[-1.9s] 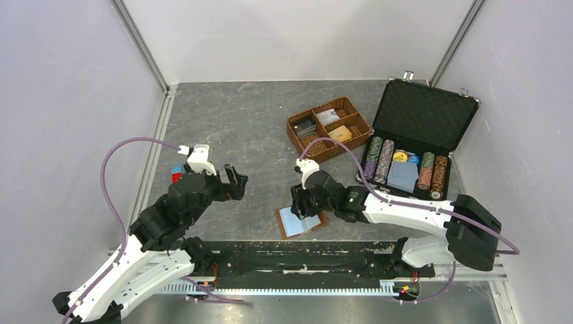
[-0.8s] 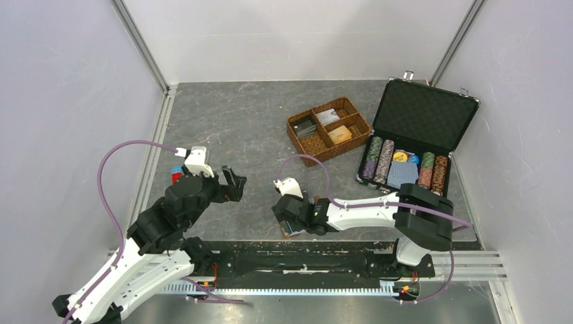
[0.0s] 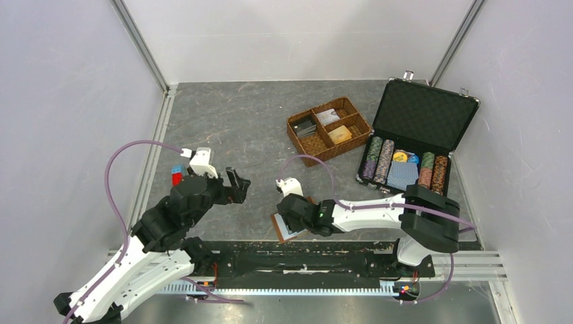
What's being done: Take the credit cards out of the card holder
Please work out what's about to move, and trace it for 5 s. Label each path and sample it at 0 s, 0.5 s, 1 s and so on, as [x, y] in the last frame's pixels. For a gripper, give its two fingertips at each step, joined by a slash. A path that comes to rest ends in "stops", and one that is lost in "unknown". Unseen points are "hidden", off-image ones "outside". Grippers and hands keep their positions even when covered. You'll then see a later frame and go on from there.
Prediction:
robot's left gripper: [224, 179]/[249, 180] [240, 196]/[262, 195] [254, 214]/[271, 211] [272, 213]/[279, 211] [280, 210]/[280, 210] stops
robot's right gripper: [287, 222]/[296, 217] [295, 220]/[296, 220] [296, 217]/[297, 217] [297, 212]/[298, 212] [300, 212]/[301, 212] [310, 203]/[318, 203] [300, 203]/[306, 201] [286, 221]/[296, 216] stops

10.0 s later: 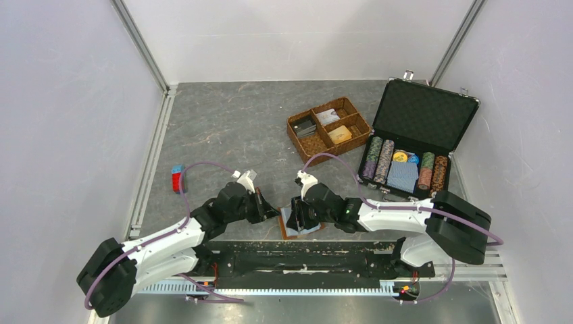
robot's right gripper: [288, 223]/[294, 221] [290, 221]/[297, 218] [296, 217]/[304, 214] [287, 223]/[297, 218] stops

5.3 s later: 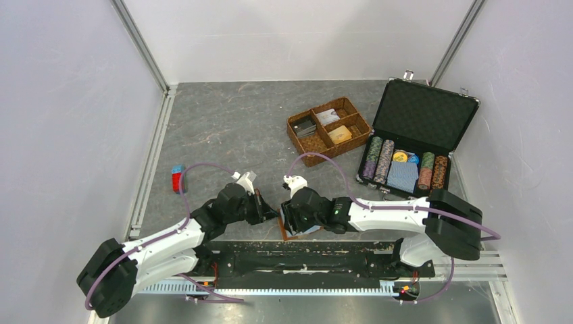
robot's left gripper: [279, 214]/[279, 214] [279, 214]/[279, 214] [279, 214]/[279, 214] [279, 214]/[279, 214] [279, 214]/[279, 214] [279, 214]/[279, 214] [276, 214]/[276, 214] [272, 205]/[280, 203] [282, 204]/[289, 202] [287, 204]/[291, 202] [287, 205]/[290, 204]
robot's right gripper: [285, 226]/[295, 220] [288, 225]/[296, 220] [291, 222]/[301, 216] [293, 220]/[303, 214] [297, 217]/[307, 211] [297, 218]/[306, 212] [292, 219]/[299, 214] [296, 222]/[302, 219] stops

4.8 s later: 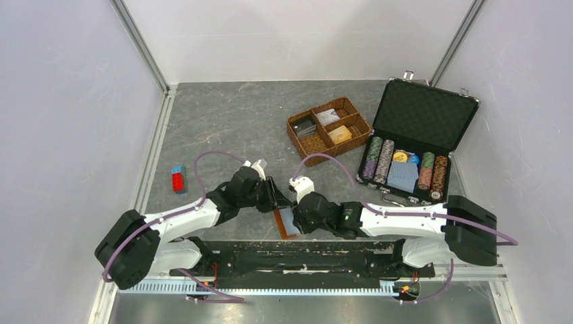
robot's left gripper: [287, 205]/[291, 203] [287, 205]/[290, 204] [287, 205]/[292, 203] [289, 204]/[292, 203] [289, 203]/[292, 202] [289, 204]/[291, 204] [287, 207]/[289, 207] [286, 209]/[288, 208] [286, 209]/[287, 208] [275, 215]/[278, 214] [272, 217]/[277, 215]
robot's right gripper: [294, 222]/[298, 219] [294, 222]/[298, 219] [294, 222]/[298, 219] [294, 222]/[298, 219] [294, 222]/[298, 219] [294, 222]/[298, 219] [294, 222]/[299, 219] [294, 219]/[300, 215] [295, 221]/[302, 217] [309, 220]/[315, 216] [300, 211]/[306, 208]

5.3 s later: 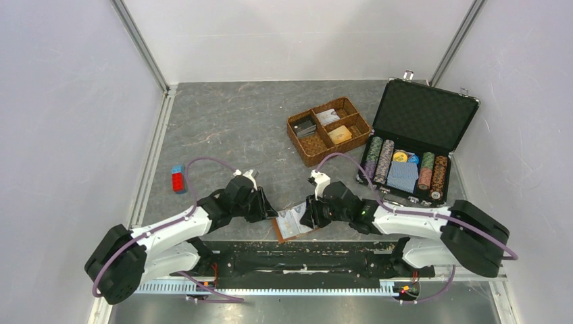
robot's left gripper: [273, 215]/[277, 214] [268, 222]/[277, 219] [276, 222]/[279, 221] [281, 218]/[281, 218] [283, 217]/[283, 217] [279, 221]/[286, 218] [288, 217]/[288, 217] [282, 218]/[287, 216] [281, 205]/[281, 205] [278, 221]/[278, 221] [279, 221]/[279, 221]

